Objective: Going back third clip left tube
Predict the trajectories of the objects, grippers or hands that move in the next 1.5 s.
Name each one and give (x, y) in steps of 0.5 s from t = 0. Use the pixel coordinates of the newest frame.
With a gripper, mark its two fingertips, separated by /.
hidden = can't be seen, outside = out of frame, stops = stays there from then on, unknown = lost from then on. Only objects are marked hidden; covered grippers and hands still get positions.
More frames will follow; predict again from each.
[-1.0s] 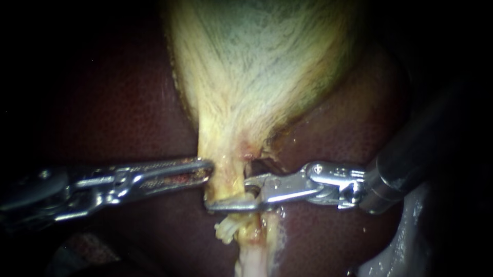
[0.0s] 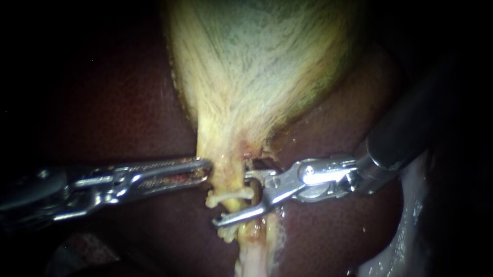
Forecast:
right gripper: (214, 222)/(233, 174) (248, 219)/(250, 172) (287, 216)/(279, 168) (293, 210)/(285, 161)

